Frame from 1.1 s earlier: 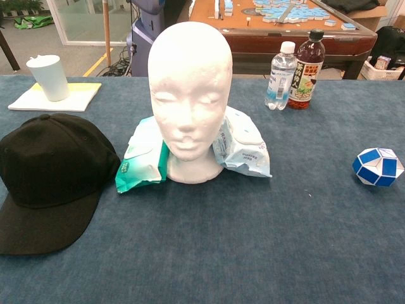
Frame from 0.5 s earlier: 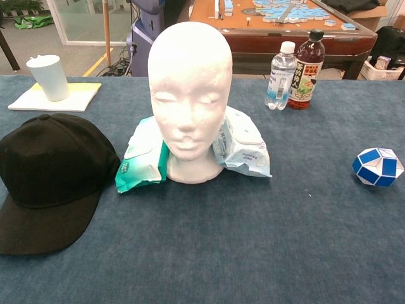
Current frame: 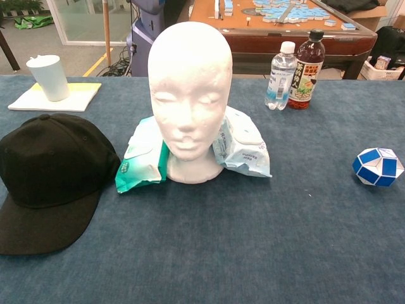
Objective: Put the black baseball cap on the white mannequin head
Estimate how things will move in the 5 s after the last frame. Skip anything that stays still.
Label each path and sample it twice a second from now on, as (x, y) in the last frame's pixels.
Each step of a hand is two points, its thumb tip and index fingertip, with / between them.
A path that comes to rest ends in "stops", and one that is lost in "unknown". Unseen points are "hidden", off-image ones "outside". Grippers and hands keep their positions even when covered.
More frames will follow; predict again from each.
black baseball cap: (52, 182) (52, 182) (52, 182) (52, 182) (53, 180) (55, 175) (61, 155) (66, 138) (71, 121) (54, 96) (15, 60)
left robot hand: outside outside outside (2, 271)/(0, 241) (6, 262)/(1, 237) (11, 248)/(2, 226) (14, 219)/(13, 189) (18, 189)/(14, 158) (16, 161)/(9, 151) outside outside

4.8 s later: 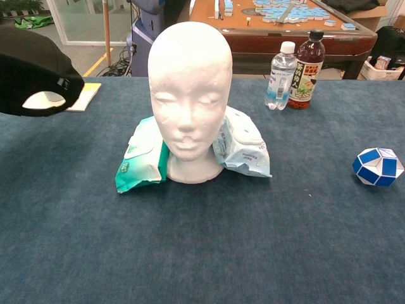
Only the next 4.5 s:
black baseball cap: (22, 71) (3, 43) (66, 29) (132, 12) (163, 20) (184, 41) (185, 72) (186, 82) stops
left robot hand: outside outside outside outside (151, 0)/(146, 0) (152, 62)/(144, 51) (148, 123)/(137, 112) (129, 152)/(143, 108) (86, 168)/(116, 96) outside

